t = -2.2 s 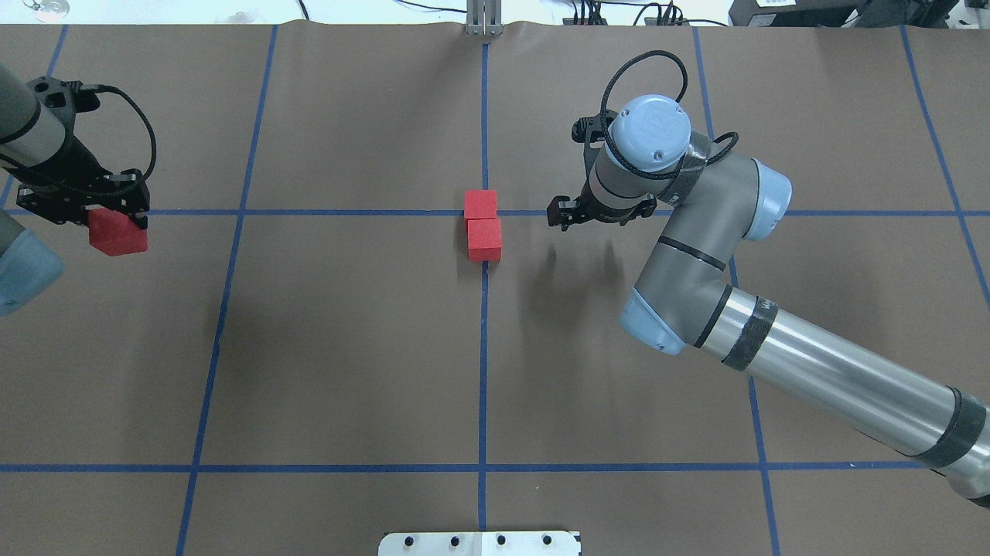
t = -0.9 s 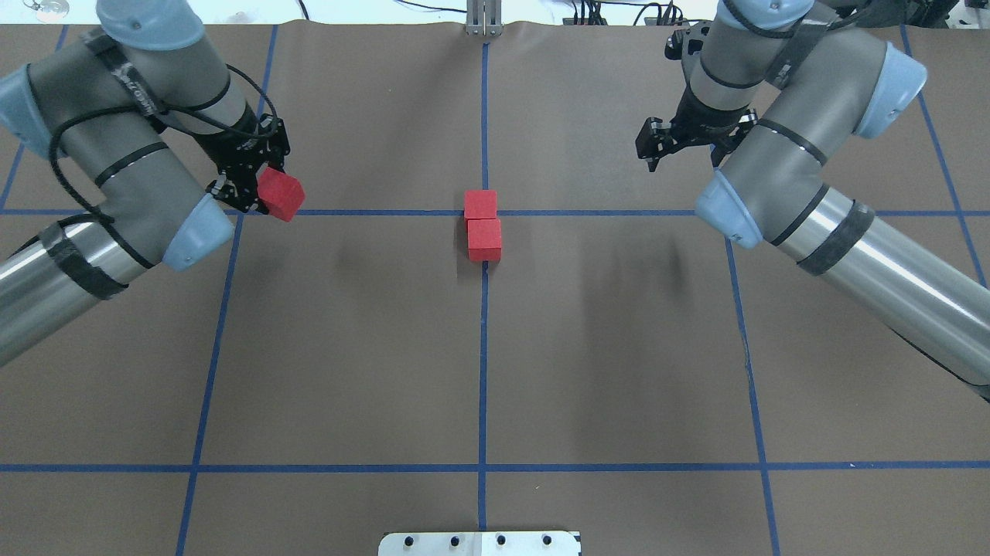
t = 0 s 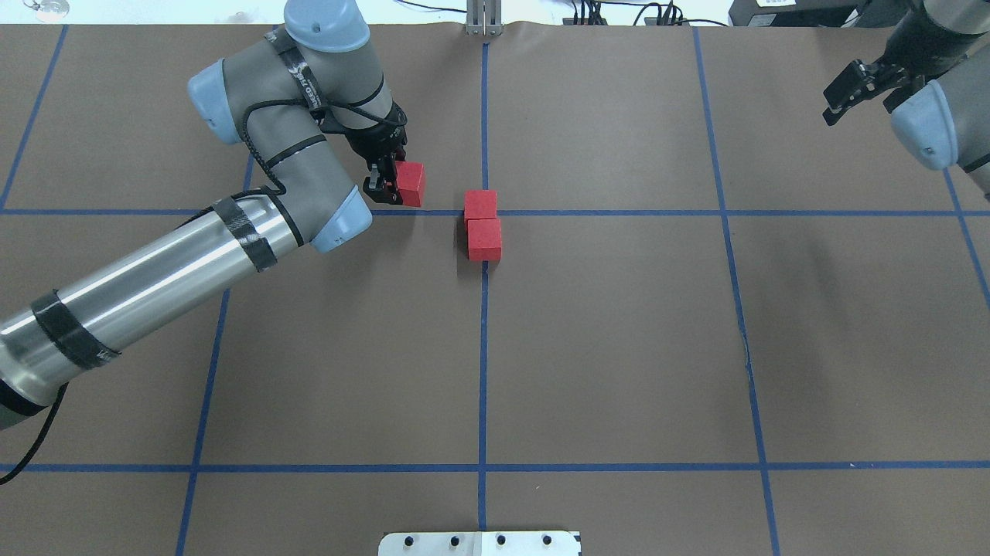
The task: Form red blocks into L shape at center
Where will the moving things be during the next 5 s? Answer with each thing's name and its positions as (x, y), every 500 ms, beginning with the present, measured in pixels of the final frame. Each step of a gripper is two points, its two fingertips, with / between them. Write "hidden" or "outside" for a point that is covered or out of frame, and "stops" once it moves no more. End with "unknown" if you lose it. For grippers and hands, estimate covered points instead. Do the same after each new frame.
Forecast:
red block: (407, 184) (421, 182) (436, 193) (444, 194) (445, 192) (442, 196) (441, 198) (442, 198) (444, 201) stops
robot's left gripper: (394, 201)/(400, 175) (412, 199)/(415, 172) (426, 210)/(429, 183) (435, 211)/(438, 184) (436, 209)/(440, 182) (435, 214)/(438, 187) (431, 217)/(434, 190) (434, 215)/(436, 188) (437, 219)/(438, 192) stops
robot's right gripper: (827, 121)/(884, 109) (842, 120)/(898, 108) (842, 120)/(898, 108) (842, 118)/(898, 106) stops

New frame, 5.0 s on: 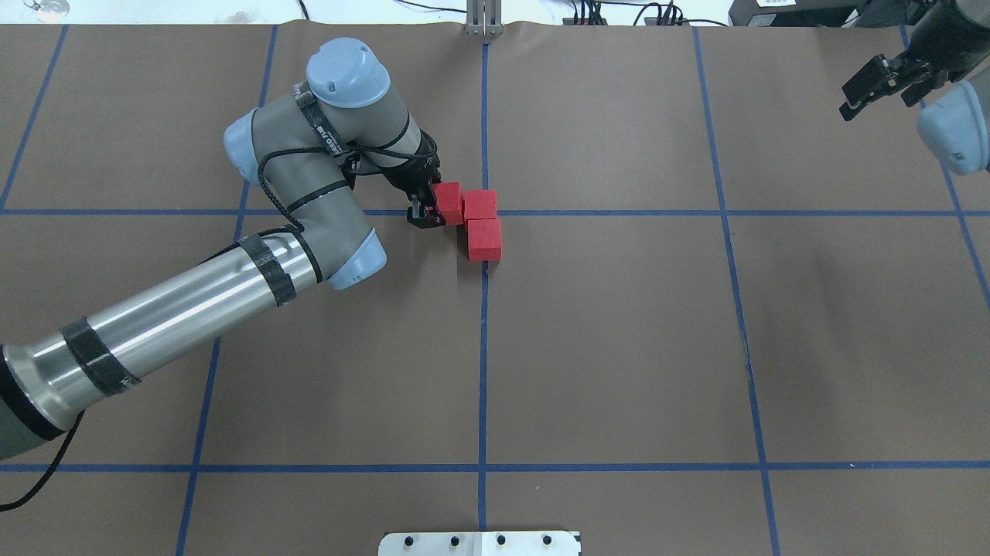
robot's left gripper: (439, 222)/(441, 194) (442, 224)/(443, 197) (444, 226)/(445, 198) (444, 228)/(445, 201) (443, 229)/(445, 202) (444, 228)/(445, 201) (444, 227)/(446, 200) (445, 224)/(445, 194) (444, 230)/(444, 183) (446, 229)/(446, 181) (411, 202)/(411, 154)

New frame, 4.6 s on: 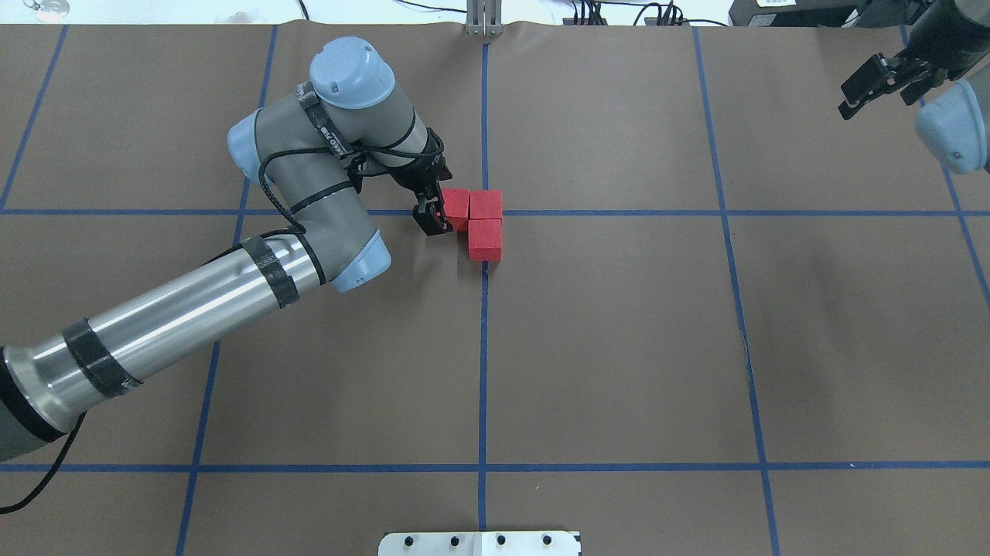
robot's left gripper: (445, 226)/(445, 178) (399, 198)/(401, 149) (261, 209)/(284, 155) (61, 211)/(111, 177) outside outside outside outside outside outside outside
robot's right gripper: (845, 114)/(903, 100) (843, 111)/(901, 96) (860, 119)/(920, 102) (883, 139)/(943, 125) (912, 147)/(972, 138) (944, 146)/outside outside outside outside outside outside

